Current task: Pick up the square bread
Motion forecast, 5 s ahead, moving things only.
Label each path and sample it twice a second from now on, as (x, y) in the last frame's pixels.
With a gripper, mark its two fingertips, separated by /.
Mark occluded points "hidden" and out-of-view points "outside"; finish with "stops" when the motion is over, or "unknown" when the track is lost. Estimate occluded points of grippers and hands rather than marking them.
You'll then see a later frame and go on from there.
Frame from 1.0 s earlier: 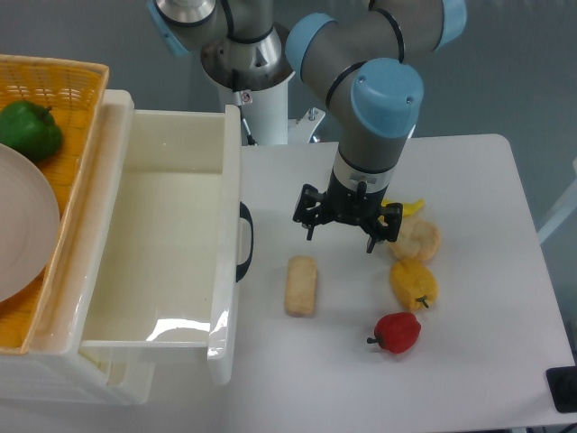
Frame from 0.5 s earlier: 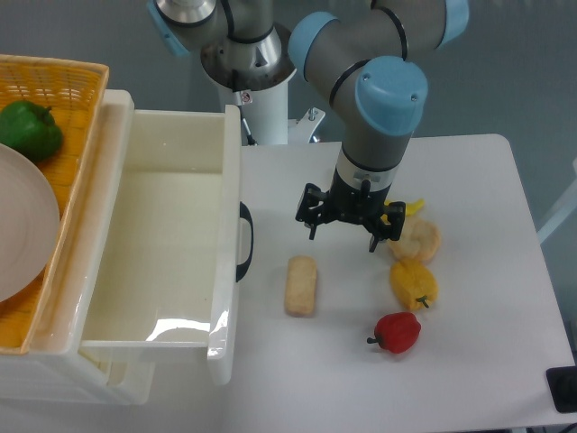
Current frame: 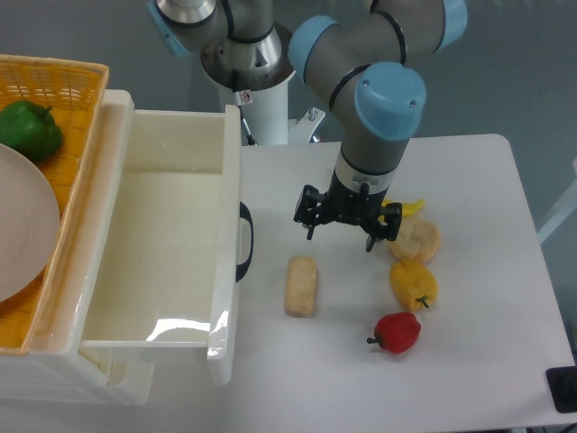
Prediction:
square bread: (301, 286) (301, 286) (301, 286) (301, 286) (301, 286) (301, 286) (301, 286) (301, 286) (300, 287) (311, 283) (343, 266)
gripper: (365, 246)/(311, 236) (360, 259)/(307, 248) (346, 268)/(295, 256) (342, 277)/(294, 265) (333, 283)/(286, 270) (318, 283)/(274, 269) (318, 285)/(273, 271) (319, 288)/(275, 276) (303, 286)/(292, 283) (313, 286)/(312, 286) (345, 268)/(344, 268)

